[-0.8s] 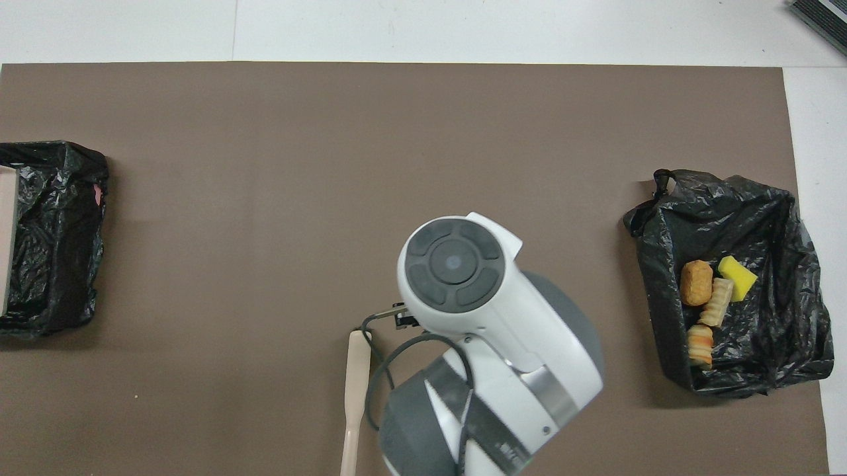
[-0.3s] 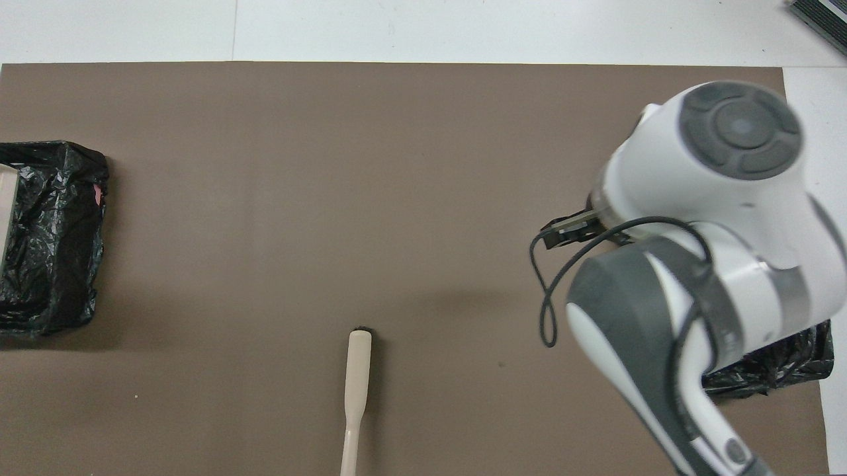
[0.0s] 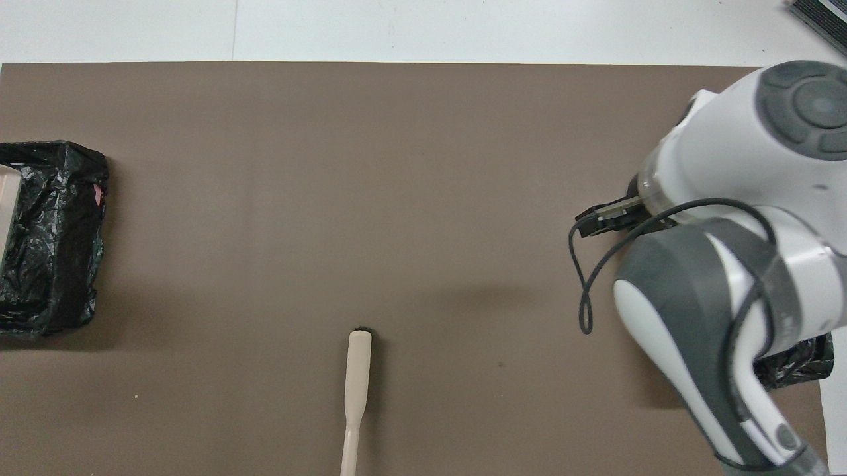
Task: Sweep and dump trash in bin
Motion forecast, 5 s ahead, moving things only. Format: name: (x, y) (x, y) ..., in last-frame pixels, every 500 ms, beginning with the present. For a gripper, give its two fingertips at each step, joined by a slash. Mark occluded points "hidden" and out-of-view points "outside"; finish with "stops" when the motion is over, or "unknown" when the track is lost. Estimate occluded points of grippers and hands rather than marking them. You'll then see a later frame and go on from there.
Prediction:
beige dustpan: (3, 222) hidden hidden hidden hidden hidden hidden hidden (158, 225) (220, 216) (300, 185)
robot's left gripper: outside outside outside outside outside outside outside outside (61, 250)/(56, 230) (186, 254)/(175, 238) (284, 239)/(268, 230)
robot's right gripper: (718, 202)/(650, 212) (784, 206)/(714, 205) (773, 223)/(705, 221) stops

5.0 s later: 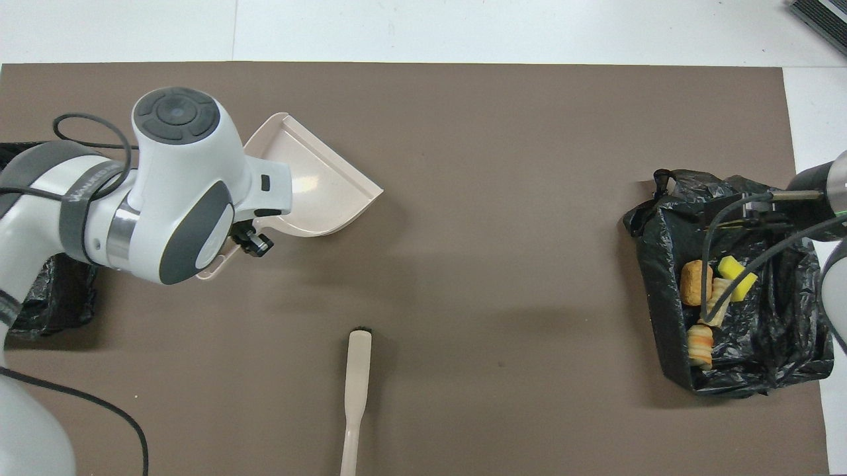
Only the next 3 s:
beige dustpan: (299, 185) (330, 173) (355, 164) (362, 167) (359, 175) stops
robot's left gripper: (281, 239)/(265, 230) (329, 234)/(311, 231) (355, 229)/(338, 227) (361, 233)/(330, 230) (336, 201)/(282, 199) (212, 198)/(142, 191) (100, 227)/(16, 214)

